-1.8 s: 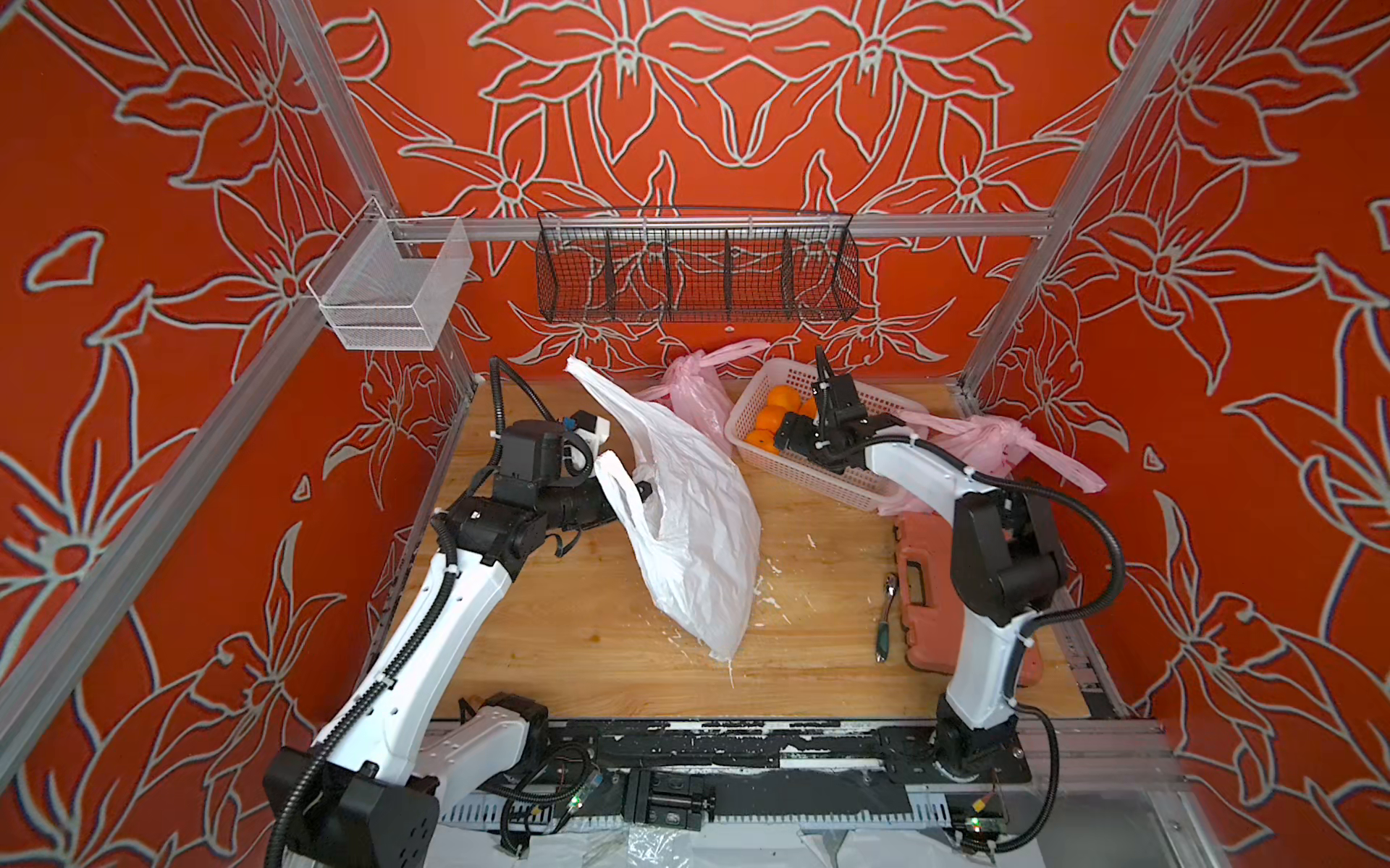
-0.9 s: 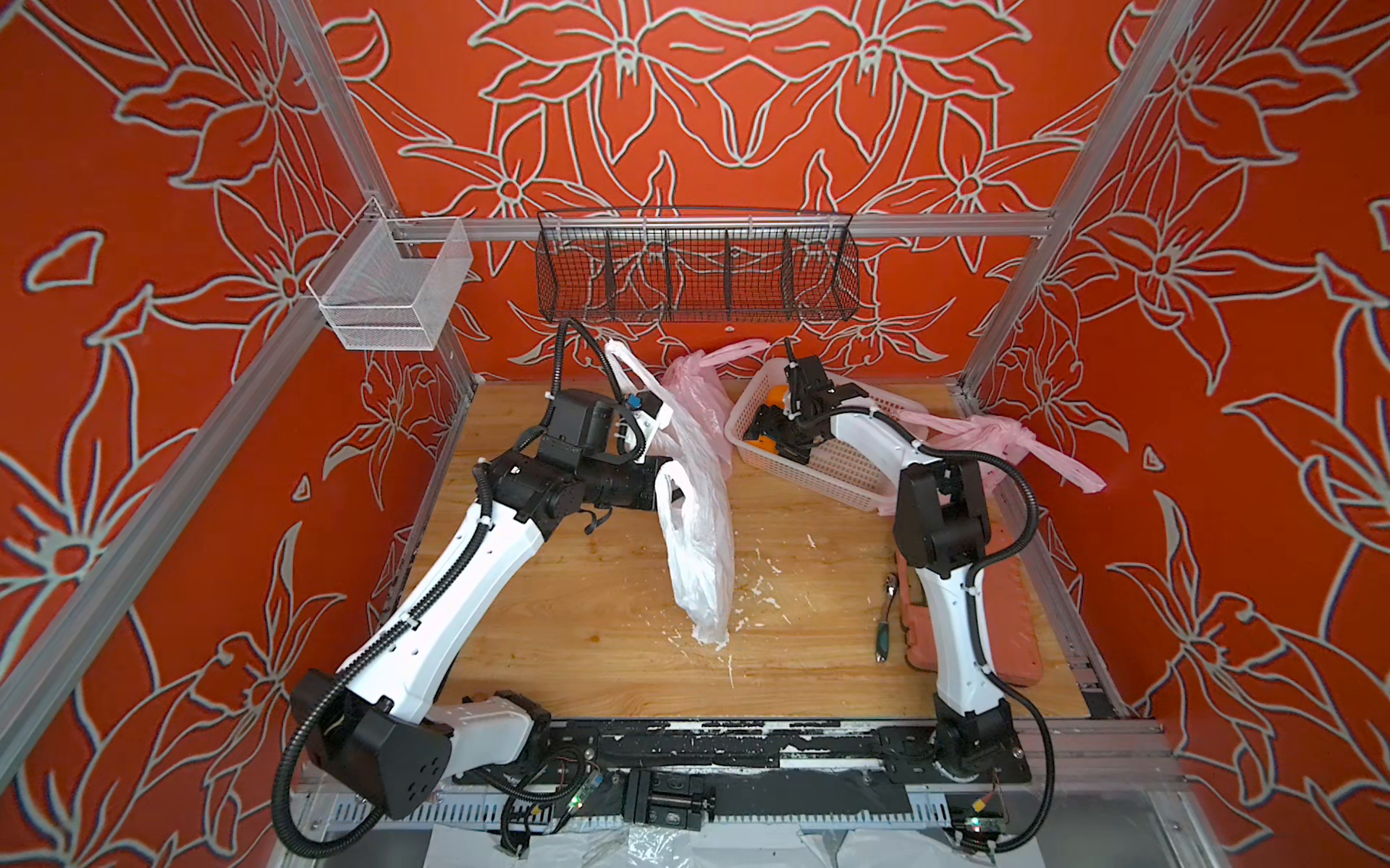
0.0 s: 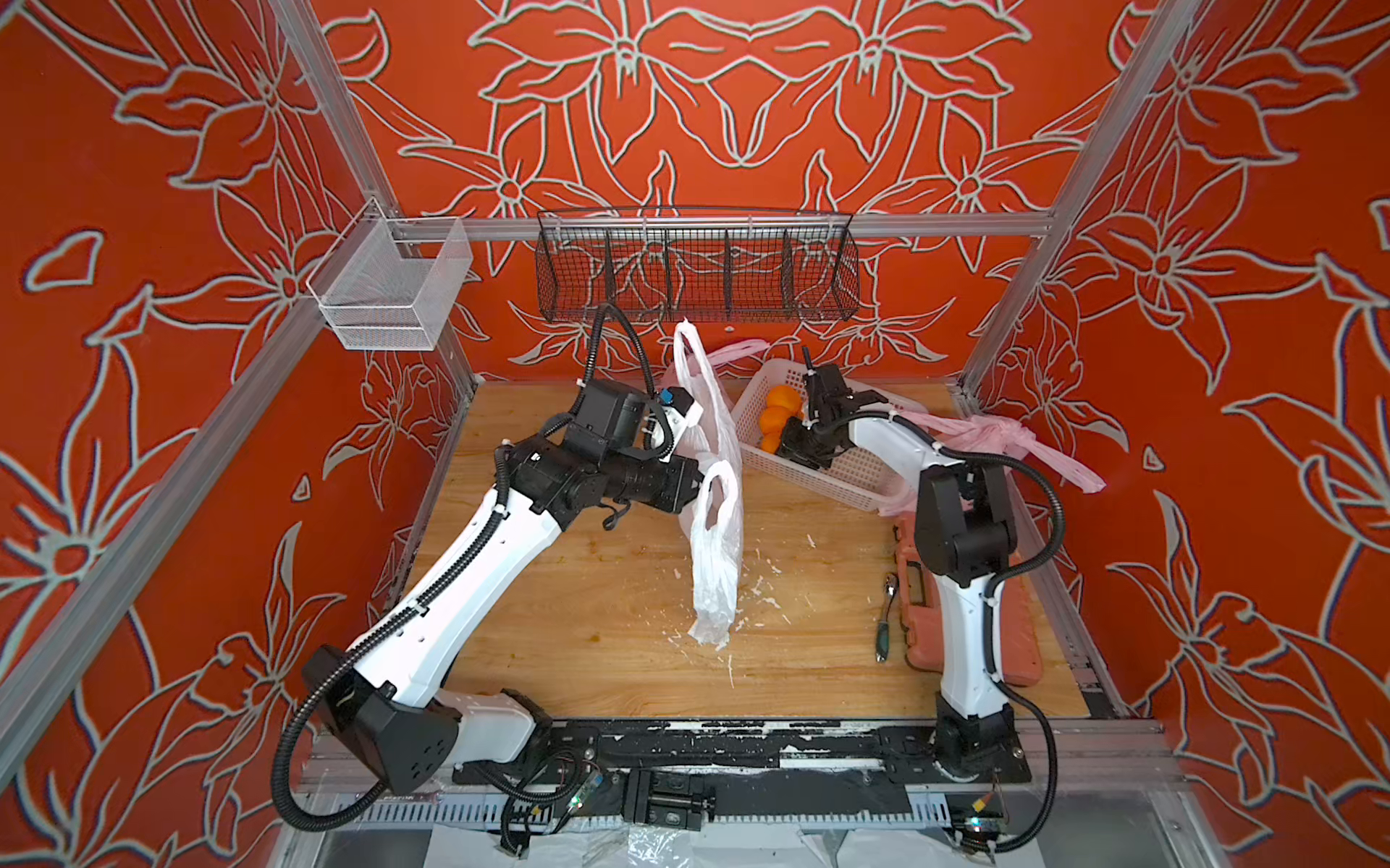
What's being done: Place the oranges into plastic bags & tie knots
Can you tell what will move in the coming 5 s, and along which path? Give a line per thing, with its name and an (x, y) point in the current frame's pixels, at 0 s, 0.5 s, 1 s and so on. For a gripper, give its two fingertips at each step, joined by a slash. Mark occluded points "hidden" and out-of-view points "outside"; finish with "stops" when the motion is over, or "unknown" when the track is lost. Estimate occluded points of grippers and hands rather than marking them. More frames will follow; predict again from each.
white plastic bag: (710, 490) (728, 508) (732, 511) (733, 503) (726, 519) (719, 501) (705, 503) (694, 500) (678, 487) stops
orange: (771, 443) (775, 445) (781, 446) (786, 443) hidden (843, 512) (760, 480) (733, 444) (773, 441) hidden hidden
left gripper: (719, 484)/(719, 493) (747, 503)/(743, 512) (751, 500)/(747, 508) (749, 485)/(745, 493) (736, 484)/(731, 493) (714, 451)/(711, 460) (702, 444)/(701, 452) (682, 438)/(682, 444) (654, 429)/(654, 436) (655, 436)/(655, 443) (643, 435)/(643, 443)
right gripper: (782, 432)/(780, 454) (786, 427)/(784, 451) (771, 435)/(789, 457) (798, 434)/(805, 461) (863, 459)/(857, 487) (838, 499)/(851, 526) (754, 472)/(757, 498) (721, 435)/(727, 461) (741, 446)/(750, 471) (683, 463)/(687, 486) (736, 457)/(742, 487)

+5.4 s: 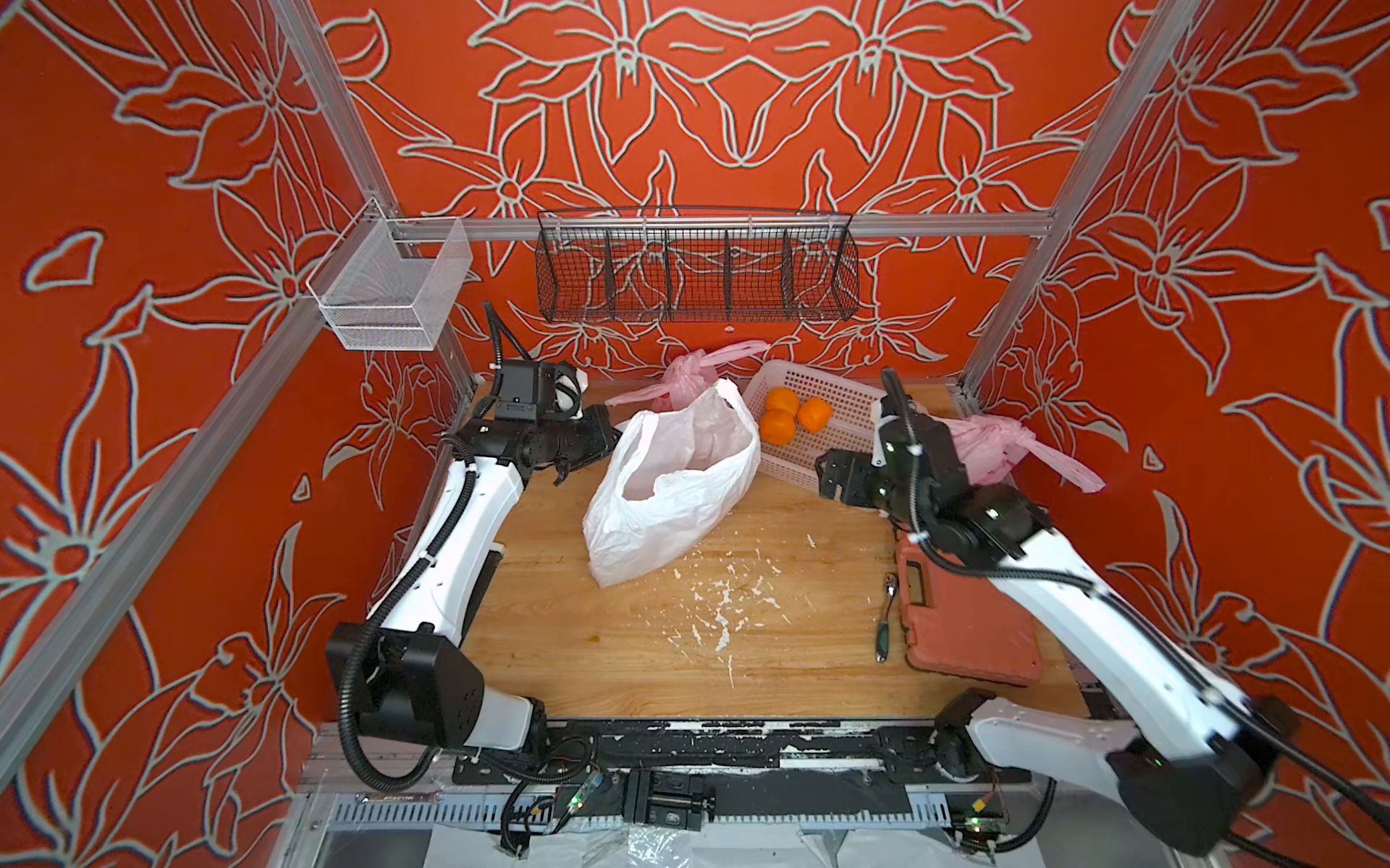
white plastic bag: (669, 484) (656, 486) (656, 495) (658, 499) (660, 497) (658, 497) (656, 499) (660, 506) stops
orange: (778, 427) (775, 425) (771, 430) (773, 430) hidden (688, 523) hidden (675, 501) hidden (673, 508) (673, 508)
left gripper: (625, 434)/(625, 443) (610, 441)/(608, 449) (610, 447)/(608, 456) (615, 449)/(613, 458) (617, 449)/(615, 458) (617, 447)/(615, 456) (617, 445)/(615, 454) (619, 447)/(617, 456) (634, 454)/(632, 462) (641, 456)/(639, 464) (645, 460)/(641, 469)
right gripper: (821, 458)/(823, 495) (778, 410)/(773, 436) (751, 412)/(773, 438) (764, 419)/(780, 441) (793, 430)/(793, 456) (665, 538)/(695, 540) (639, 462)/(647, 503) (639, 542)/(678, 586) (821, 464)/(821, 501) (814, 395)/(799, 421) (796, 398)/(820, 425)

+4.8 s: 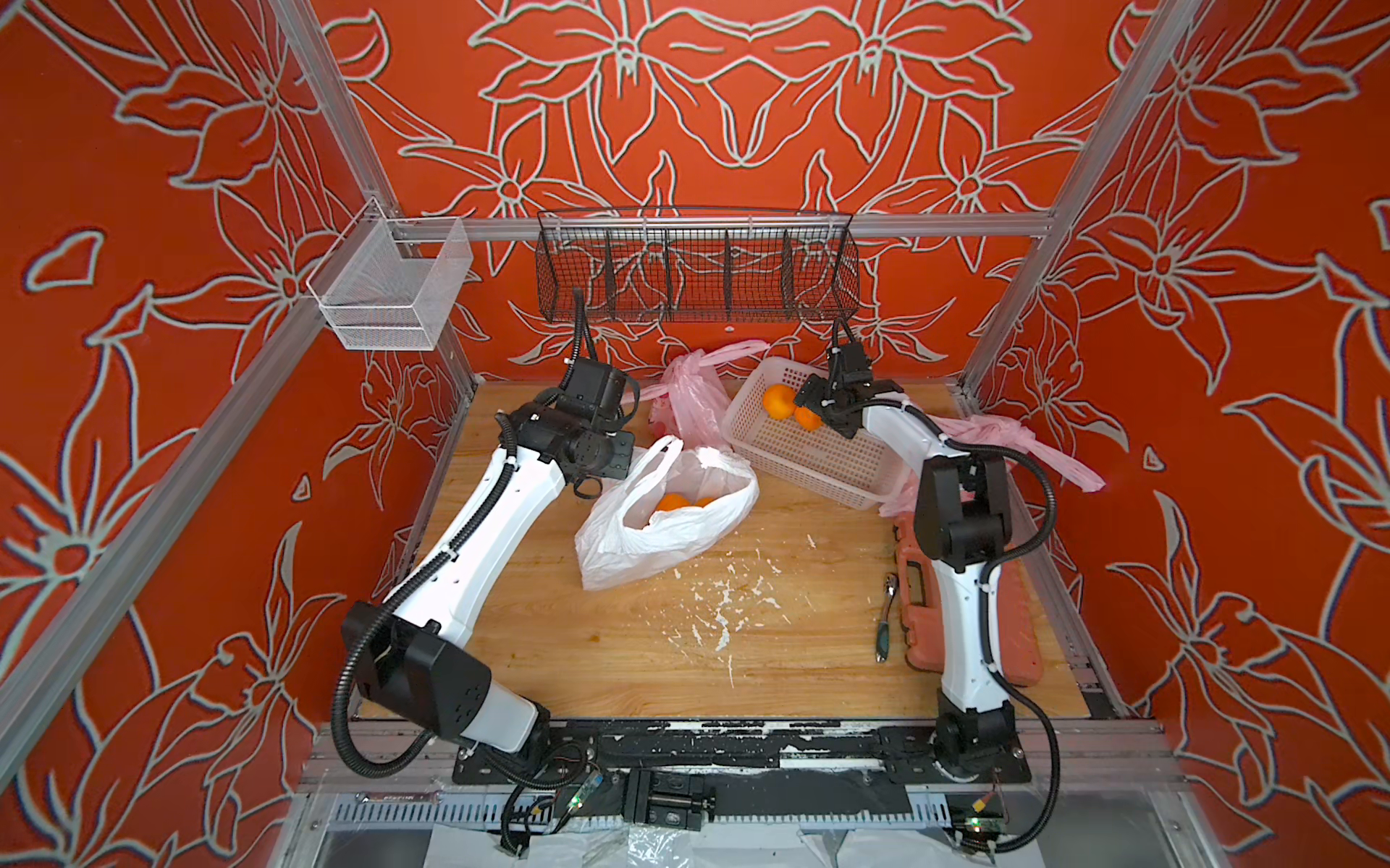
orange: (808, 414) (808, 417) (843, 427) (760, 447) (678, 467) (706, 514) stops
orange: (780, 401) (780, 401) (780, 401) (780, 401) (780, 401) (780, 401) (780, 401) (779, 402) (778, 405) (797, 413) (795, 464)
right gripper: (797, 395)/(821, 423) (795, 404)/(819, 427) (834, 410)/(836, 438) (746, 443)/(760, 460) (658, 475)/(684, 482) (669, 558)/(710, 527) (737, 471)/(749, 471) (783, 397)/(782, 422) (765, 393)/(786, 416) (789, 403)/(797, 427) (787, 464)/(797, 480)

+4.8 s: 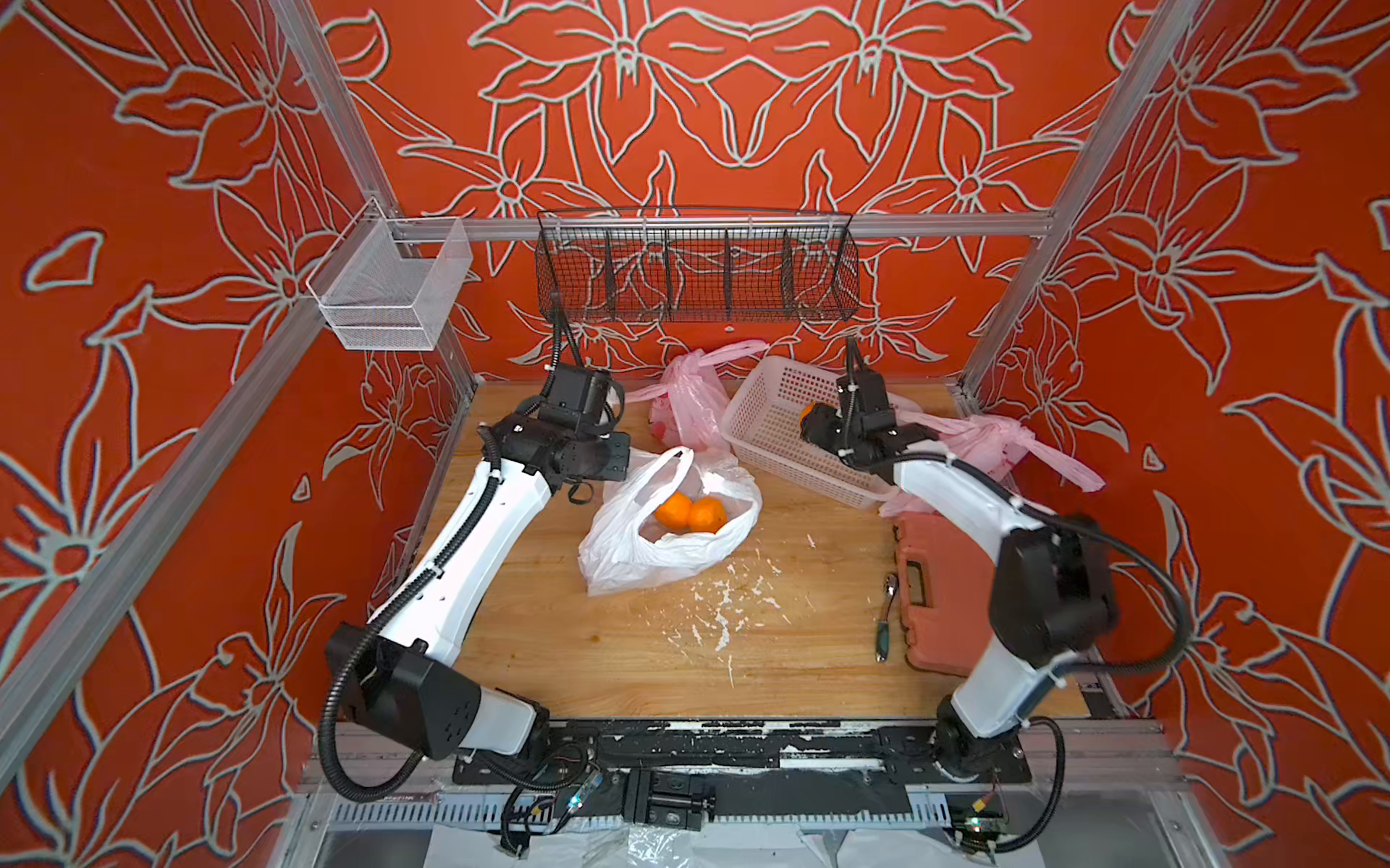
white plastic bag: (667, 523) (667, 519) (665, 519) (667, 521) (667, 519) (667, 510) (669, 512) (687, 523) (732, 550) (734, 553) (706, 558)
orange: (814, 419) (767, 532) (684, 490) (682, 535) (675, 529) hidden hidden hidden hidden hidden hidden
left gripper: (641, 460)/(639, 469) (625, 449)/(623, 458) (625, 451)/(623, 460) (625, 452)/(623, 460) (623, 456)/(619, 473) (615, 471)/(612, 525) (621, 493)/(659, 559) (643, 462)/(670, 510) (666, 430)/(673, 445) (680, 421)/(680, 427) (678, 445)/(678, 451)
right gripper: (810, 410)/(806, 436) (751, 545)/(784, 545) (665, 501)/(695, 501) (699, 544)/(740, 505) (706, 493)/(735, 468) (715, 434)/(721, 440) (715, 441)/(721, 447) (730, 443)/(737, 450) (768, 448)/(776, 457) (795, 516)/(849, 469) (823, 514)/(867, 464)

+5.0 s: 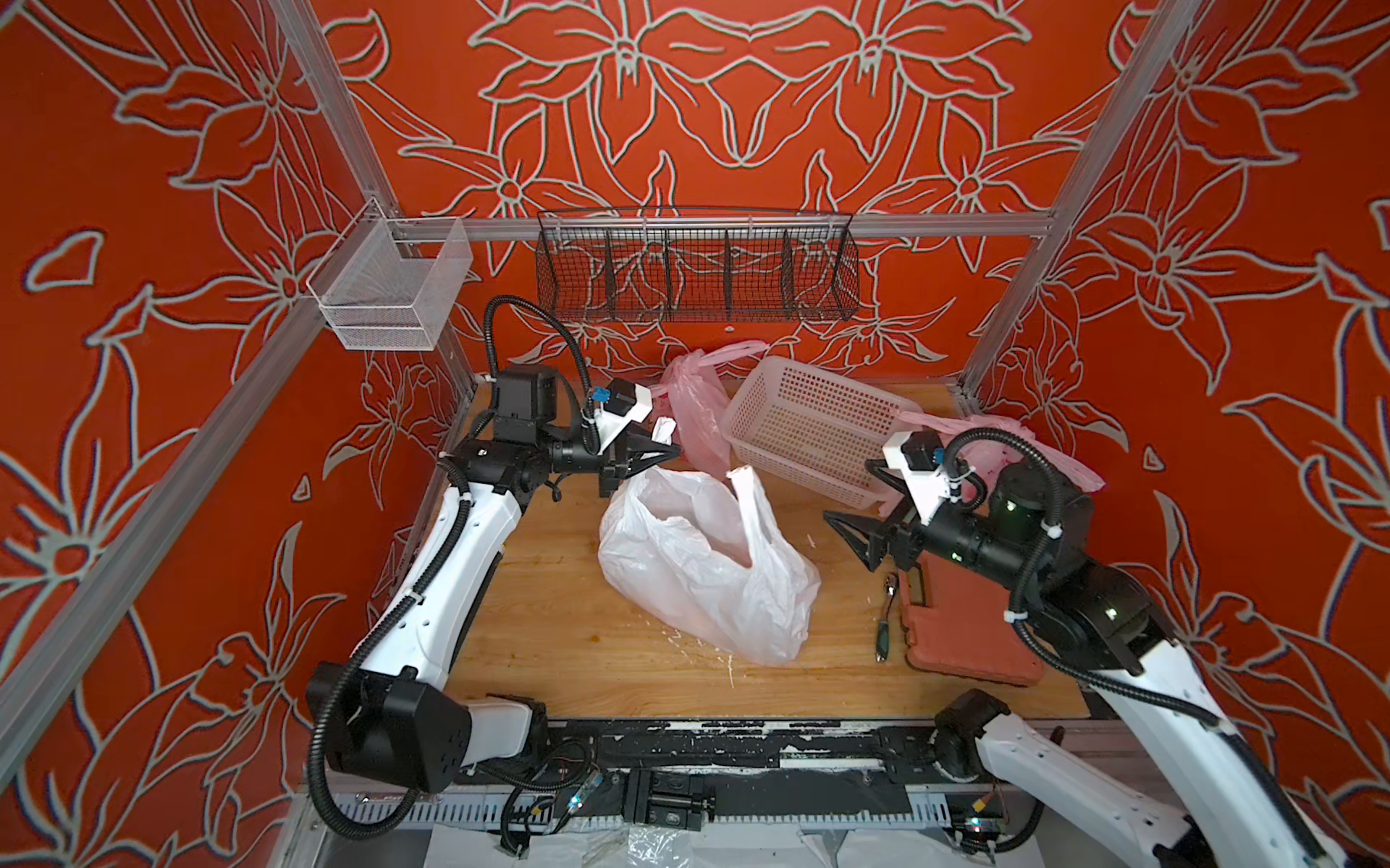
white plastic bag: (706, 558) (704, 562) (704, 562) (704, 562) (704, 562) (704, 562) (714, 569) (732, 582) stops
left gripper: (678, 445)/(678, 451) (675, 443)/(675, 449) (673, 442)/(673, 448) (673, 441)/(673, 447) (672, 441)/(672, 447) (669, 439)/(669, 446) (688, 469)/(688, 477) (719, 521)/(719, 529) (712, 493)/(723, 551) (704, 489)/(719, 555) (701, 478)/(719, 540)
right gripper: (823, 514)/(867, 464) (782, 558)/(788, 482) (741, 544)/(745, 469) (724, 552)/(728, 485) (730, 565)/(736, 504) (741, 556)/(752, 516) (745, 532)/(753, 525) (745, 521)/(751, 514) (728, 534)/(736, 523) (725, 516)/(736, 508) (716, 525)/(725, 516)

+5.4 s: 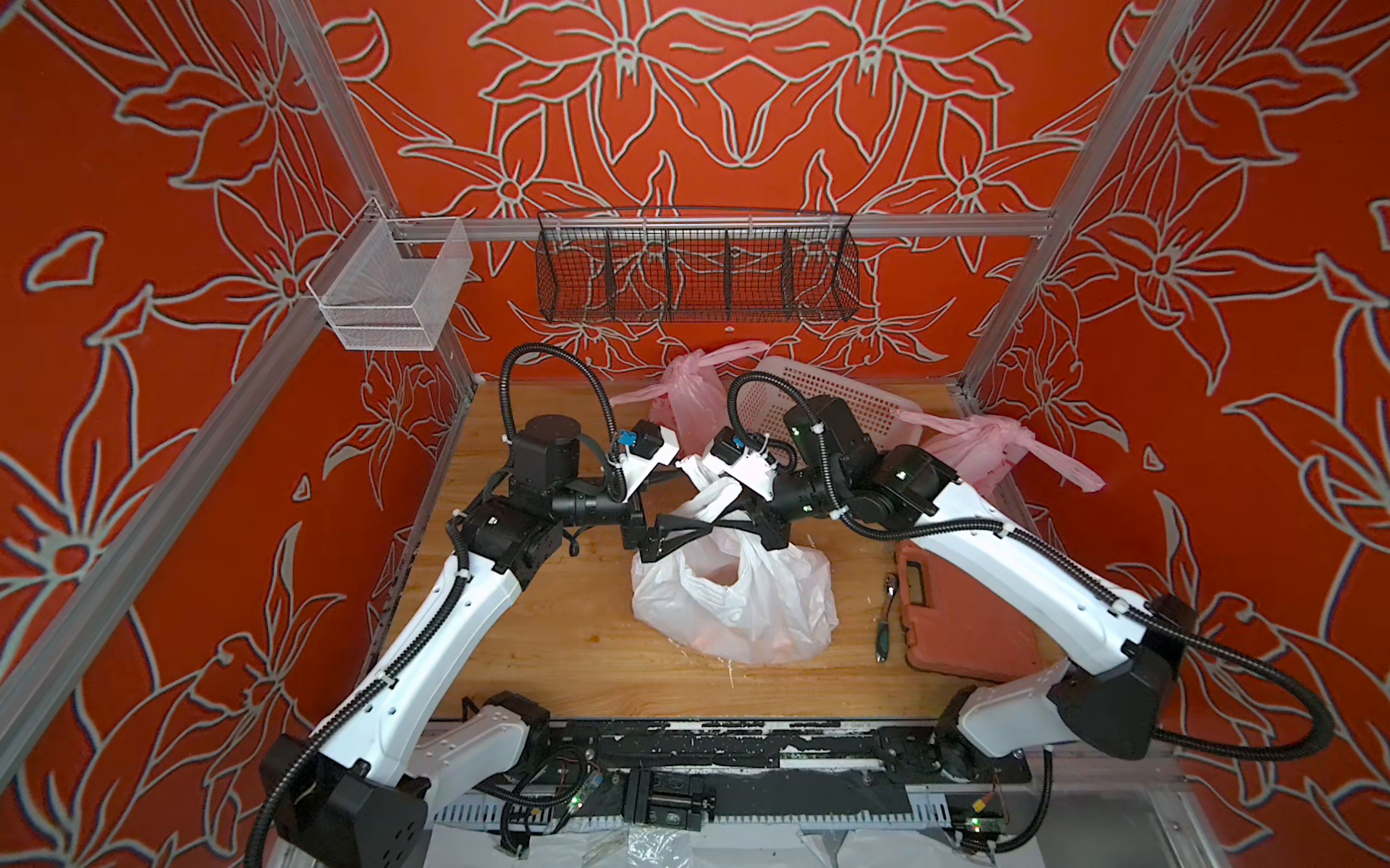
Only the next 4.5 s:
left gripper: (691, 462)/(712, 529) (692, 461)/(711, 522) (694, 464)/(711, 516) (704, 486)/(711, 510) (709, 493)/(709, 500) (707, 484)/(707, 491) (709, 494)/(709, 502) (700, 500)/(700, 507) (687, 501)/(687, 508) (686, 503)/(686, 510)
right gripper: (712, 523)/(721, 512) (708, 529)/(716, 518) (705, 533)/(713, 522) (704, 533)/(712, 522) (713, 538)/(727, 503) (719, 536)/(728, 484) (739, 509)/(745, 496) (734, 521)/(753, 478) (720, 541)/(746, 473) (676, 561)/(682, 497)

